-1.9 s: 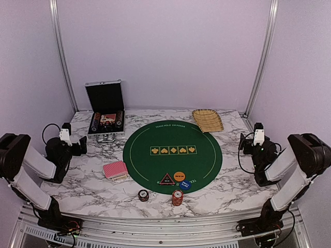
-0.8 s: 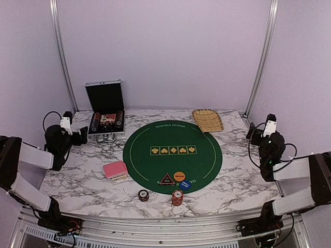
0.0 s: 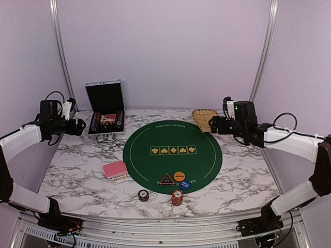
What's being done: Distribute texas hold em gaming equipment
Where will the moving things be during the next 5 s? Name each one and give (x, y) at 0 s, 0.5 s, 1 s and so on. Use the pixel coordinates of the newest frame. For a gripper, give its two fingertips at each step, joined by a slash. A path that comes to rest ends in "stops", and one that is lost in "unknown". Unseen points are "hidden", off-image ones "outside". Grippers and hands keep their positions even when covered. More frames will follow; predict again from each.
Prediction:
black and red triangular all-in marker: (167, 180) (167, 180) (167, 180) (167, 180) (167, 180) (166, 180) (160, 178) (147, 165) (139, 156) (138, 153) (138, 153)
robot's left gripper: (69, 121)/(85, 125) (71, 130)/(86, 134) (72, 128)/(87, 132) (73, 125)/(88, 128) (73, 123)/(88, 125) (74, 123)/(88, 125) stops
robot's right gripper: (209, 122)/(225, 122) (162, 161)/(175, 153) (164, 176)/(174, 167) (164, 182)/(172, 173) (164, 185)/(171, 176) (166, 188)/(172, 179) (164, 185)/(167, 180) (149, 170)/(153, 166) (141, 158)/(145, 155) (150, 153)/(164, 146) (175, 178)/(191, 171)

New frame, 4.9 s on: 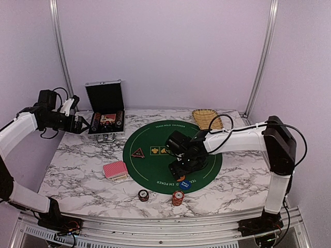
orange big blind button: (179, 176) hidden hidden hidden hidden (179, 156) hidden hidden hidden hidden hidden
robot's right gripper: (174, 175)/(190, 168) (171, 180)/(187, 174) (173, 179)/(184, 175) (175, 172)/(185, 169) (176, 153)/(185, 152) (173, 143)/(183, 141) (174, 155)/(186, 153) (174, 159)/(184, 157) (175, 149)/(182, 148) (173, 140)/(181, 139) (179, 151)/(194, 147)

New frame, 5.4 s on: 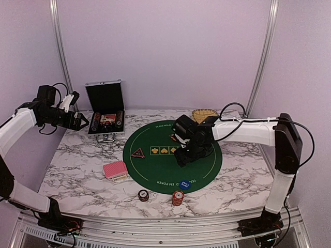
small stack of red chips: (178, 195) (178, 195) (178, 195) (178, 195) (178, 195) (178, 195) hidden hidden (177, 195) (177, 193) (176, 176)
robot's right gripper: (178, 164)/(191, 158) (175, 178)/(187, 170) (178, 182)/(190, 175) (184, 182)/(195, 174) (179, 173)/(193, 164) (169, 197)/(183, 184) (171, 201)/(183, 188) (172, 201)/(183, 191) (174, 199)/(182, 191) (174, 197)/(180, 191) (169, 185)/(176, 179)

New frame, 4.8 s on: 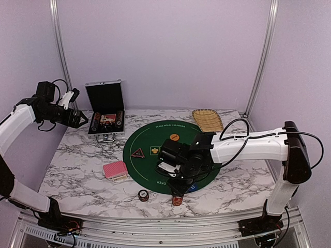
small stack of red chips: (177, 190) (177, 151) (184, 138) (186, 140) (186, 141) (186, 141) hidden (186, 141) stops
robot's right gripper: (172, 194)/(179, 188) (175, 150)/(182, 146) (181, 141)/(188, 139) (182, 142)/(188, 140) (180, 139)/(189, 136) (173, 140)/(185, 135) (168, 187)/(182, 174) (167, 199)/(180, 186) (170, 201)/(182, 189) (172, 201)/(181, 191) (173, 199)/(179, 193)

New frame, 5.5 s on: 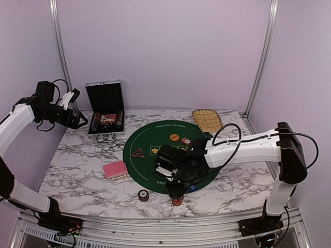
small stack of red chips: (174, 194) (163, 181) (152, 169) (144, 163) stops
robot's left gripper: (74, 118)/(87, 122) (74, 118)/(87, 122) (74, 117)/(87, 122) (74, 117)/(87, 122) (74, 117)/(87, 122) (74, 118)/(87, 123) (75, 120)/(88, 125) (77, 123)/(89, 129) (80, 125)/(92, 133) stops
robot's right gripper: (171, 196)/(177, 190) (155, 173)/(162, 167) (144, 166)/(150, 162) (141, 166)/(147, 162) (140, 166)/(148, 160) (144, 158)/(153, 152) (166, 189)/(178, 177) (165, 200)/(180, 187) (168, 202)/(182, 191) (169, 203)/(182, 193) (170, 203)/(181, 194)

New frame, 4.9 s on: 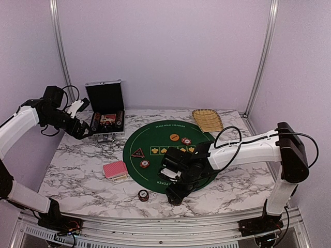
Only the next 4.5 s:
small stack of red chips: hidden hidden (177, 198) (176, 194) (180, 183) (195, 179) (200, 178) stops
robot's right gripper: (170, 203)/(181, 194) (172, 203)/(180, 196) (173, 202)/(180, 197) (171, 199)/(177, 194) (179, 182)/(186, 177) (195, 179)/(202, 176) (196, 180)/(202, 178) (194, 181)/(204, 177) (175, 165)/(187, 159) (140, 191)/(154, 179)

